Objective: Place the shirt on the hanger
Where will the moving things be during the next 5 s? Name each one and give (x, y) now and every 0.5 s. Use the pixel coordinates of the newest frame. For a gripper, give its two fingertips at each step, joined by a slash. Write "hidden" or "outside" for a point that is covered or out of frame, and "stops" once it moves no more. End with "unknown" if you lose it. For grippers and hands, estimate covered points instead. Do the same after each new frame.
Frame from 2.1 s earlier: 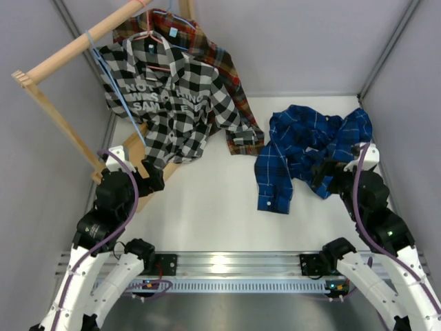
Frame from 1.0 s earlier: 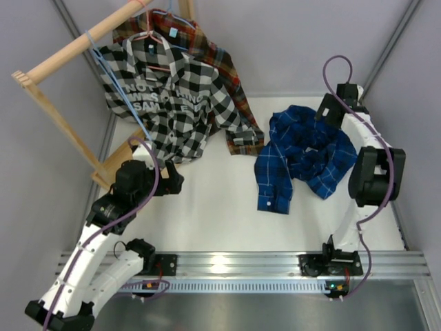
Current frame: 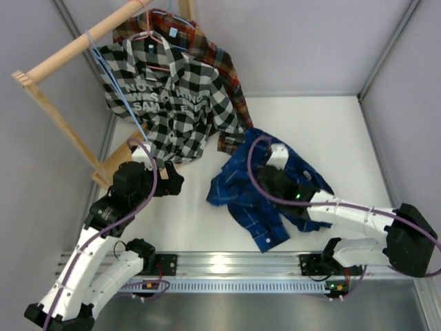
blue plaid shirt: (267, 188) (269, 201) (271, 199) (278, 195) (291, 188) (297, 189) (296, 190) (295, 189) (294, 187) (293, 185) (291, 182)
robot's left gripper: (159, 178)/(183, 178) (156, 177)/(180, 177) (156, 177)/(180, 176) (156, 177)/(180, 177) (170, 180)/(192, 181) (202, 190)/(226, 196) (195, 186)/(219, 191) (194, 188)/(218, 192) (208, 176)/(234, 181) (239, 149)/(262, 149) (257, 158)/(257, 158)
robot's right gripper: (260, 174)/(261, 174) (253, 166)/(274, 165) (247, 147)/(264, 138) (278, 139)/(278, 139) (337, 119)/(337, 119) (309, 129)/(336, 131) (270, 153)/(284, 149) (283, 152)/(283, 152) (294, 135)/(294, 135) (300, 140)/(301, 140) (297, 139)/(297, 139)

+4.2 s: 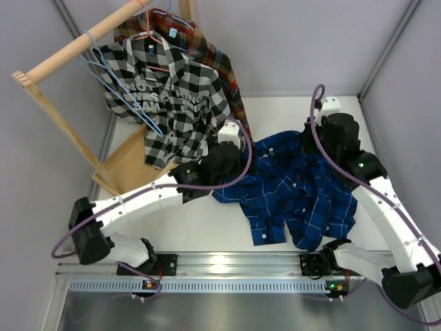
blue plaid shirt: (294, 186) (292, 184) (290, 181) (283, 184) (265, 203) (261, 208) (261, 209) (264, 208) (267, 207) (268, 207) (261, 199)
robot's left gripper: (228, 153)/(254, 157) (248, 157)/(266, 157) (260, 145)/(260, 145) (267, 116)/(267, 116) (247, 136)/(247, 136) (260, 155)/(260, 155) (260, 158)/(260, 158) (234, 149)/(257, 161) (215, 211)/(234, 226) (216, 214)/(216, 214) (194, 162)/(194, 162)
robot's right gripper: (299, 136)/(300, 136) (299, 139)/(300, 139) (295, 132)/(295, 132) (335, 133)/(335, 133) (299, 149)/(299, 149) (277, 162)/(295, 158) (269, 158)/(281, 151) (285, 144)/(285, 143) (300, 141)/(300, 141) (297, 141)/(298, 141) (300, 148)/(300, 148)

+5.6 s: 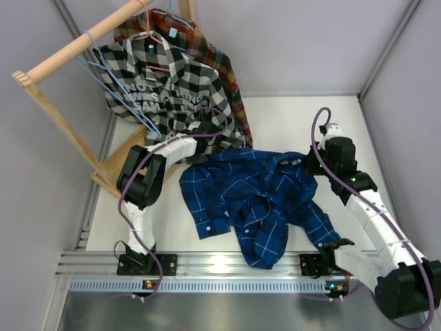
robot's left gripper: (191, 163)/(194, 162) (219, 166)/(244, 172) (254, 159)/(272, 166) (264, 163)/(275, 168) (261, 166)/(261, 166) (251, 161)/(257, 163) (249, 166)/(249, 166) (228, 162)/(228, 162) (222, 177)/(222, 177) (213, 166)/(213, 166) (217, 179)/(217, 179)
robot's right gripper: (303, 161)/(303, 161) (299, 159)/(299, 159) (294, 158)/(294, 158) (291, 158)/(291, 158) (290, 151)/(290, 151) (290, 146)/(290, 146) (283, 147)/(291, 147) (241, 138)/(254, 126) (184, 131)/(199, 116) (216, 152)/(231, 136) (191, 89)/(209, 75)

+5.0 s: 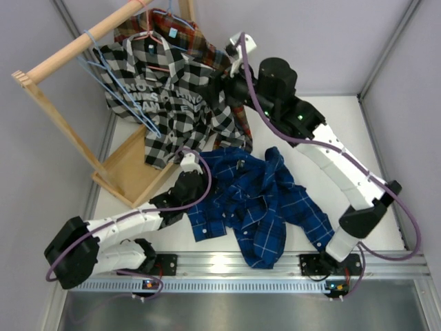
light blue wire hanger: (116, 89) (116, 89) (116, 88) (116, 86) (115, 86) (116, 81) (119, 80) (123, 65) (190, 73) (289, 128) (282, 172)
robot's left gripper: (217, 179)/(217, 179) (224, 181)/(224, 181) (225, 183)/(225, 183) (226, 184)/(226, 184) (226, 184)/(226, 184) (224, 183)/(224, 183) (222, 183)/(222, 183) (220, 184)/(220, 184) (219, 177)/(219, 177) (223, 155)/(223, 155) (233, 147)/(233, 147)
robot's right gripper: (196, 90)/(213, 76) (153, 119)/(167, 103) (144, 116)/(156, 101) (138, 118)/(145, 110) (139, 107)/(139, 106) (138, 100)/(138, 100) (138, 101)/(138, 101) (149, 91)/(149, 91) (213, 101)/(213, 101) (310, 157)/(310, 157) (307, 197)/(307, 197)

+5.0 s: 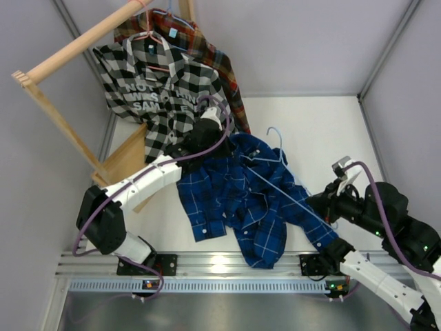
blue plaid shirt: (250, 195) (250, 196) (249, 198) (243, 200) (235, 198) (232, 197) (228, 199) (226, 203) (224, 208) stops
light blue wire hanger: (281, 175) (271, 173) (265, 169) (247, 175) (240, 172) (242, 175) (242, 177) (241, 186) (239, 195) (237, 194) (237, 190)
robot's left gripper: (235, 148)/(235, 148) (260, 169)/(260, 169) (251, 165)/(251, 165) (238, 171)/(238, 171) (238, 164)/(238, 164) (222, 146)/(242, 167) (205, 123)/(219, 150) (230, 154)/(228, 177) (230, 171)/(227, 190) (226, 186)/(225, 186) (226, 184)/(226, 184)
robot's right gripper: (306, 198)/(306, 198) (294, 192)/(295, 192) (285, 190)/(285, 190) (267, 189)/(267, 188) (257, 188)/(257, 188) (258, 191)/(258, 191) (258, 192)/(258, 192) (260, 201)/(260, 201) (260, 207)/(260, 207) (260, 206)/(260, 206) (260, 209)/(263, 182)

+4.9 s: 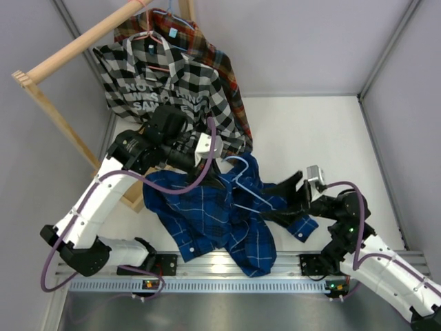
blue plaid shirt: (223, 210) (222, 206) (225, 202) (225, 202) (227, 203) (227, 202) (229, 199) (241, 191) (243, 199) (259, 214) (261, 209)
light blue wire hanger: (238, 194) (229, 159) (230, 150) (231, 149) (223, 155) (219, 160) (220, 153) (245, 142) (258, 162) (282, 195) (289, 185)
robot's left gripper: (226, 185)/(225, 186) (222, 156)/(222, 157) (221, 150)/(221, 150) (224, 148)/(224, 149) (212, 160)/(212, 160) (206, 173)/(206, 174) (205, 156)/(205, 156) (237, 136)/(237, 137) (248, 151)/(248, 152) (265, 190)/(265, 191) (271, 173)/(266, 194)
robot's right gripper: (259, 211)/(260, 191) (275, 185)/(288, 173) (248, 184)/(257, 180) (249, 174)/(249, 174) (268, 149)/(268, 149) (265, 139)/(265, 139) (263, 150)/(263, 150) (248, 160)/(251, 159) (284, 173)/(298, 159) (265, 174)/(269, 161) (267, 169)/(267, 169)

